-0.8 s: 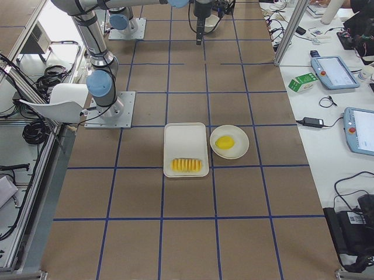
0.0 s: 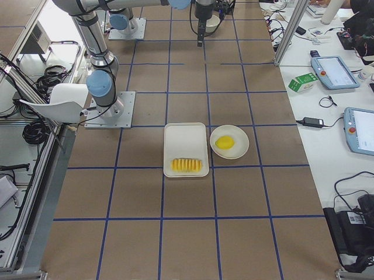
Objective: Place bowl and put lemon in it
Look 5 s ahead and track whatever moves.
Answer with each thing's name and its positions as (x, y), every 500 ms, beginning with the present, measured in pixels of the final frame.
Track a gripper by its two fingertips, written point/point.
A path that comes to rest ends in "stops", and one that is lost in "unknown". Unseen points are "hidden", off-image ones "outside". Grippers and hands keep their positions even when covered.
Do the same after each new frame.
small white bowl: (209, 23) (209, 23) (209, 23) (209, 23) (209, 23) (210, 22) (210, 21) hidden hidden hidden (207, 57)
yellow lemon: (224, 142) (224, 142) (224, 142) (224, 142) (224, 142) (224, 142) (225, 134) (225, 117) (222, 97) (217, 75) (213, 52)
right gripper: (200, 47)/(200, 42) (213, 78)/(213, 72) (226, 109)/(224, 102) (227, 133)/(225, 124) (228, 147)/(225, 137) (227, 148)/(225, 138) (227, 140)/(225, 131) (227, 123)/(225, 114) (224, 102)/(222, 94) (218, 80)/(217, 72) (212, 57)/(212, 50)
left gripper: outside outside outside outside (209, 20)/(209, 16) (209, 18)/(209, 15) (209, 23)/(209, 21) (208, 37)/(208, 34) outside outside outside

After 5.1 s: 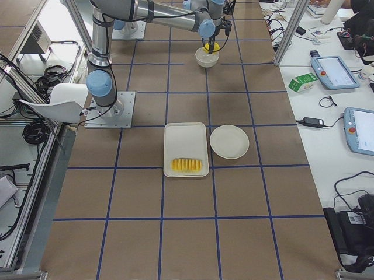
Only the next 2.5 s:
yellow lemon: (212, 47) (208, 53) (207, 56) stops
right gripper: (211, 52)/(211, 45) (209, 57)/(208, 50) (209, 59)/(208, 52) (209, 60)/(208, 54) (202, 46)/(202, 41) (196, 44)/(196, 40)

